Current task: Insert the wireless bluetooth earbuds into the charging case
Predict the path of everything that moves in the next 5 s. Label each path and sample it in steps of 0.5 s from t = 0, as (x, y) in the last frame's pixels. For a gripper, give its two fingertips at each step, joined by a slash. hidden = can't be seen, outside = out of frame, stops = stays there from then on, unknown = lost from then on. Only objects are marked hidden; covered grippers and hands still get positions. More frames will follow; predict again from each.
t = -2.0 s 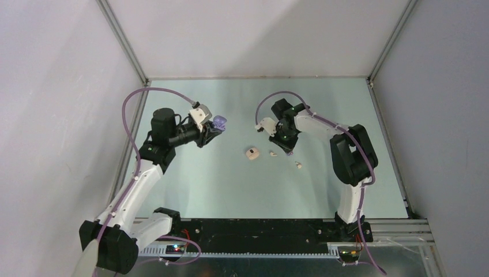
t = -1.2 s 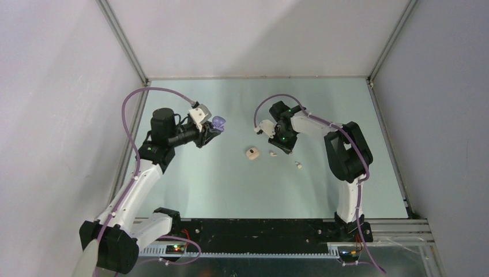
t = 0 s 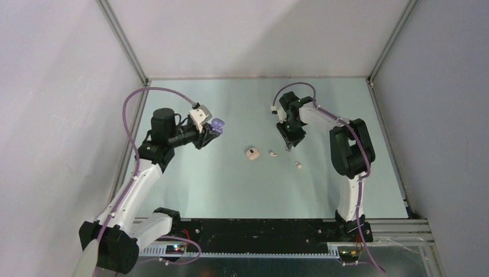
purple earbud: (289, 148) hidden (283, 145) (283, 145) hidden hidden (283, 143) hidden hidden hidden (286, 139)
robot's right gripper: (289, 148)/(293, 146) (285, 149)/(289, 146) (281, 145)/(286, 140) (280, 133)/(281, 131) (280, 145)/(281, 143) (281, 148)/(283, 145) (282, 144)/(285, 141) (281, 146)/(281, 145) (280, 145)/(282, 143) (281, 144)/(284, 141) (286, 136)/(286, 136)

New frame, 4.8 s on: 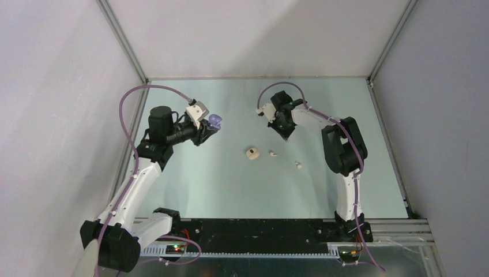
purple earbud: (286, 139) (286, 138) (286, 137) (286, 136) (275, 141) (279, 143) (284, 143) (284, 143) (286, 143) (290, 144) (292, 145)
robot's right gripper: (285, 138)/(285, 137) (284, 135)/(286, 134) (281, 134)/(288, 132) (286, 136)/(291, 135) (275, 139)/(276, 138) (282, 145)/(281, 138) (275, 132)/(278, 127) (279, 141)/(283, 140) (280, 142)/(285, 141) (285, 144)/(290, 143) (285, 145)/(287, 144)

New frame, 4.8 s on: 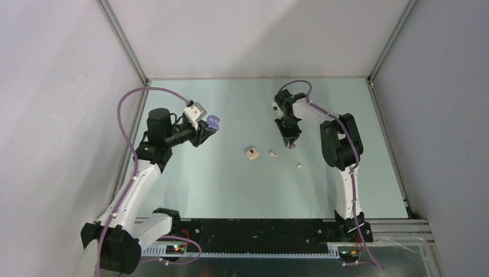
purple earbud: (292, 145) (292, 145) (292, 145) (292, 154) (292, 163) (292, 165) hidden hidden hidden hidden hidden
robot's right gripper: (287, 145)/(290, 144) (289, 138)/(292, 137) (295, 141)/(298, 139) (291, 153)/(294, 151) (285, 158)/(287, 156) (296, 163)/(296, 160) (293, 169)/(292, 166) (295, 169)/(293, 165) (291, 162)/(290, 159) (287, 153)/(287, 153) (283, 127)/(283, 127)

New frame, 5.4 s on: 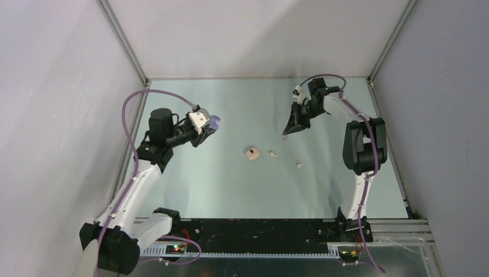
purple charging case: (214, 122) (237, 107) (249, 101) (252, 99) (254, 97) (254, 96) (253, 96) (251, 96) (245, 97) (241, 103) (240, 110)
purple earbud: (285, 137) (279, 128) (268, 105) (261, 103) (257, 101) (256, 99) (255, 99) (252, 99) (247, 101) (244, 108) hidden
robot's left gripper: (212, 124)/(215, 130) (232, 108)/(235, 114) (247, 103)/(251, 108) (255, 100)/(259, 105) (254, 99)/(258, 104) (253, 97)/(257, 103) (252, 99)/(257, 104) (250, 96)/(254, 101) (249, 102)/(251, 108) (241, 106)/(242, 111) (241, 111)/(243, 115)
robot's right gripper: (285, 133)/(285, 133) (281, 125)/(281, 125) (272, 103)/(272, 103) (263, 101)/(263, 101) (258, 100)/(258, 100) (257, 99)/(257, 99) (255, 99)/(256, 102) (269, 84)/(272, 93) (278, 97)/(283, 98) (247, 102)/(248, 100) (243, 104)/(244, 102)

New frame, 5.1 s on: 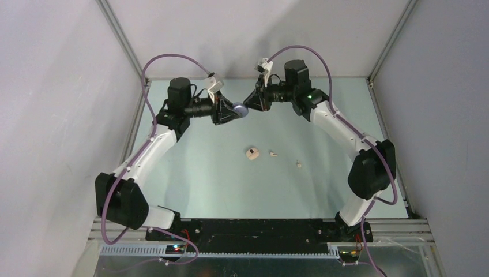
purple charging case: (240, 110) (232, 115) (221, 136) (210, 142) stops
robot's left gripper: (240, 110)/(242, 114) (232, 114)/(235, 116) (220, 140)/(225, 140) (195, 139)/(210, 136) (187, 142)/(202, 136) (187, 142)/(202, 136) (184, 146)/(199, 140) (179, 142)/(195, 137) (180, 142)/(195, 137) (181, 142)/(196, 137) (195, 134)/(207, 130)
robot's right gripper: (243, 105)/(244, 103) (263, 115)/(269, 108) (272, 150)/(276, 140) (253, 146)/(261, 140) (246, 150)/(259, 147) (245, 156)/(260, 154) (245, 148)/(254, 147) (245, 143)/(255, 137) (246, 152)/(258, 146) (248, 153)/(258, 149) (256, 157)/(262, 149)

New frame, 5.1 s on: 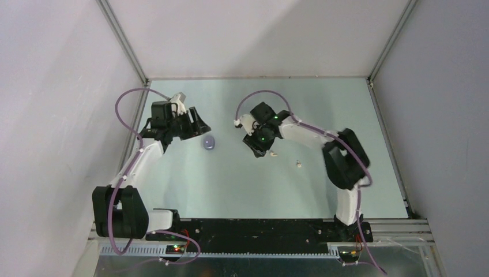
beige charging case: hidden (244, 114) (240, 114) (237, 116) (238, 121) (236, 120) (234, 121) (234, 121) (236, 120) (236, 119) (237, 116)
robot's left gripper: (199, 131)/(210, 128) (229, 108)/(236, 111) (236, 110)/(242, 113) (241, 113)/(244, 115) (239, 121)/(240, 125) (238, 119)/(238, 124) (237, 121)/(238, 126) (237, 117)/(239, 127) (237, 118)/(239, 128) (238, 120)/(239, 124) (239, 117)/(240, 122)
robot's right gripper: (257, 155)/(262, 147) (245, 120)/(248, 109) (240, 118)/(242, 106) (239, 118)/(241, 107) (254, 107)/(257, 92) (239, 125)/(238, 113) (235, 125)/(235, 118) (236, 122)/(236, 118) (239, 120)/(239, 116) (238, 120)/(238, 116) (239, 116)/(240, 111)

